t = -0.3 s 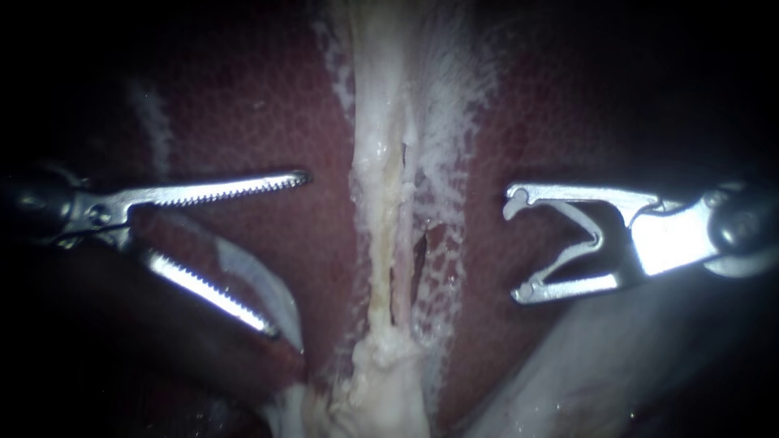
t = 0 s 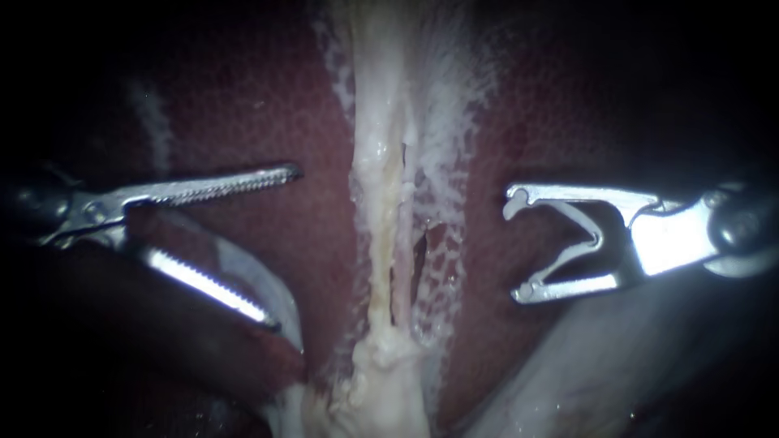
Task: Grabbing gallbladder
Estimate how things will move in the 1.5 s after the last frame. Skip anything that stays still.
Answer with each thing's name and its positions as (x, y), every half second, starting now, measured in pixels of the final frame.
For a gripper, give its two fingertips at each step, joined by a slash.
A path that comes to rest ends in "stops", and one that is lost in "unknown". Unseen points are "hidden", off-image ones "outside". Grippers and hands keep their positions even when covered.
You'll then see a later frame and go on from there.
left gripper: (301, 172)/(278, 326) (335, 141)/(337, 287) (366, 156)/(368, 235) (397, 170)/(399, 184)

